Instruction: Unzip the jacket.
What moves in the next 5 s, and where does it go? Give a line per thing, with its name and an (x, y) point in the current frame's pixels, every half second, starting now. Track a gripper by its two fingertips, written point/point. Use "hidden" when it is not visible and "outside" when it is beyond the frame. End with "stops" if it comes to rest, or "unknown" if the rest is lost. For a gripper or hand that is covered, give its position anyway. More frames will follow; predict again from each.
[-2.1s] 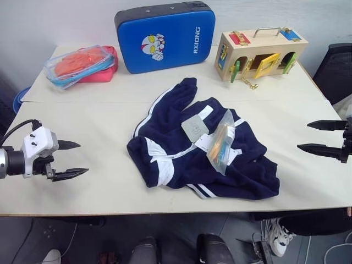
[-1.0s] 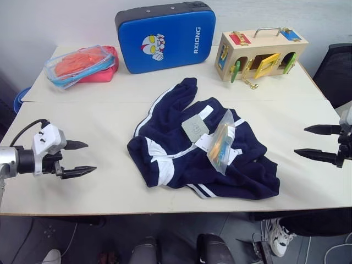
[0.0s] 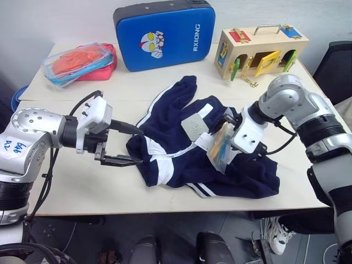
navy jacket with white stripes: (201, 147) (201, 147) (201, 147) (201, 147) (201, 147) (209, 147) (209, 147) (201, 150) (190, 153) (175, 155) (175, 155)
clear plastic bag with colored sticks: (222, 143) (222, 142) (250, 142) (287, 143) (323, 144) (332, 149) (330, 149) (327, 147) (323, 145) stops
square grey and white paper tag: (195, 127) (195, 127) (195, 127) (195, 127) (196, 127) (203, 127) (203, 127) (194, 130) (184, 134) (172, 135) (173, 135)
long white paper tag: (217, 147) (217, 147) (217, 147) (218, 147) (218, 147) (225, 148) (225, 148) (213, 153) (198, 158) (180, 161) (181, 161)
left gripper: (144, 133)/(143, 161) (147, 130)/(147, 160) (154, 130)/(153, 159) (162, 130)/(161, 159) (170, 129)/(168, 158) (166, 148)/(162, 179) (175, 166)/(167, 193) (155, 169)/(150, 184) (130, 170)/(129, 175) (114, 163)/(112, 166) (115, 164)/(113, 167)
right gripper: (211, 134)/(238, 160) (213, 138)/(233, 154) (247, 141)/(254, 149) (286, 144)/(288, 149) (325, 146)/(322, 150) (283, 112)/(282, 140) (283, 139)/(285, 169) (275, 146)/(278, 176) (265, 155)/(268, 185) (242, 164)/(247, 193) (224, 171)/(226, 187)

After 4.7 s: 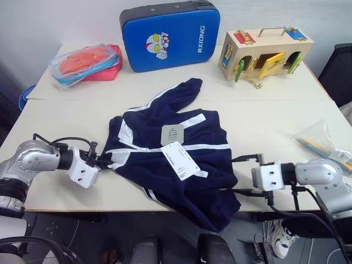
navy jacket with white stripes: (175, 155) (175, 155) (179, 160) (184, 164) (185, 165) (186, 165) (186, 165) (189, 165) stops
clear plastic bag with colored sticks: (323, 146) (323, 146) (322, 145) (320, 144) (322, 145) (325, 147) (324, 146) (329, 150) stops
square grey and white paper tag: (172, 135) (173, 135) (175, 139) (178, 142) (179, 143) (180, 143) (180, 143) (183, 143) (184, 142) stops
long white paper tag: (180, 161) (181, 161) (187, 164) (193, 168) (196, 169) (197, 169) (197, 169) (197, 165) (198, 165) stops
left gripper: (114, 162)/(112, 166) (115, 164)/(114, 168) (119, 170)/(116, 182) (122, 176)/(119, 196) (128, 167)/(122, 199) (150, 139)/(151, 166) (148, 140)/(149, 166) (155, 130)/(160, 149) (167, 133)/(172, 145) (180, 140)/(182, 146) (191, 142)/(191, 144)
right gripper: (228, 161)/(230, 190) (222, 178)/(223, 185) (233, 177)/(234, 191) (244, 176)/(245, 197) (229, 162)/(232, 186) (198, 150)/(201, 169) (207, 167)/(209, 185) (207, 160)/(209, 179) (215, 152)/(217, 171) (226, 146)/(226, 165) (232, 144)/(231, 162)

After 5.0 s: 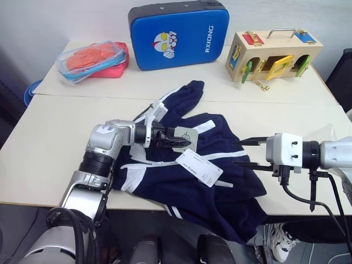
clear plastic bag with colored sticks: (331, 151) (331, 151) (331, 151) (328, 150) (327, 150) (326, 149) (324, 148) stops
square grey and white paper tag: (185, 140) (186, 161) (190, 169) (192, 170) (193, 171) (193, 169) (192, 164) (192, 160) (190, 160) (185, 158) (180, 156)
long white paper tag: (199, 168) (203, 172) (205, 175) (205, 175) (205, 174) (204, 170) (203, 164) (204, 160) (202, 160) (205, 155) (208, 151)
left gripper: (191, 142)/(191, 144) (195, 166)/(194, 168) (197, 164)/(193, 177) (176, 154)/(172, 174) (159, 145)/(155, 171) (159, 144)/(156, 170) (160, 145)/(156, 171) (159, 147)/(155, 173) (156, 146)/(153, 172) (155, 153)/(152, 169) (154, 160)/(152, 167)
right gripper: (232, 144)/(231, 162) (234, 145)/(232, 164) (232, 147)/(231, 166) (214, 160)/(212, 175) (199, 168)/(197, 183) (197, 162)/(197, 178) (199, 161)/(200, 168) (198, 159)/(199, 161) (195, 160)/(196, 162) (201, 155)/(202, 157) (207, 150)/(208, 152)

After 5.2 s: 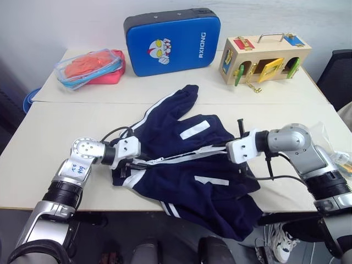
square grey and white paper tag: (180, 155) (175, 159) (172, 162) (172, 164) (168, 164) (167, 164) (168, 164) (169, 163) (173, 162) (181, 158) (178, 161)
long white paper tag: (211, 149) (204, 151) (200, 153) (200, 153) (197, 154) (195, 157) (196, 156) (198, 155) (203, 152) (211, 148) (208, 153)
left gripper: (154, 161)/(152, 166) (152, 161)/(150, 167) (151, 162)/(149, 167) (152, 158)/(150, 165) (152, 158)/(151, 165) (151, 158)/(150, 165) (149, 160)/(147, 169) (148, 153)/(146, 170) (145, 151)/(144, 172) stops
right gripper: (212, 146)/(213, 149) (214, 142)/(216, 148) (210, 139)/(206, 161) (217, 133)/(219, 155) (210, 139)/(215, 157) (194, 150)/(200, 163) (194, 156)/(195, 158) (197, 154)/(198, 157) (204, 151)/(205, 154) (223, 142)/(225, 145) (227, 139)/(228, 146)

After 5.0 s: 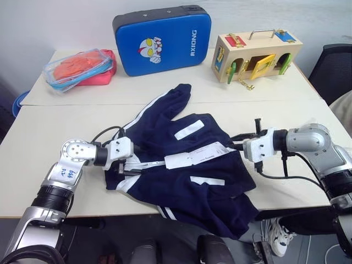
square grey and white paper tag: (178, 161) (178, 161) (179, 159) (179, 159) (179, 158) (180, 157) (181, 160) (179, 157) (186, 156) (217, 147) (260, 135)
long white paper tag: (208, 153) (208, 153) (204, 153) (202, 153) (201, 154) (201, 155) (202, 155) (201, 154) (208, 152) (238, 144) (273, 133)
right gripper: (227, 139)/(228, 146) (200, 160)/(202, 177) (190, 149)/(194, 166) (183, 147)/(188, 164) (178, 145)/(183, 163) (182, 155)/(184, 161) (189, 155)/(190, 157) (189, 153)/(190, 156) (197, 151)/(198, 153) (226, 143)/(227, 146) (267, 130)/(267, 132)

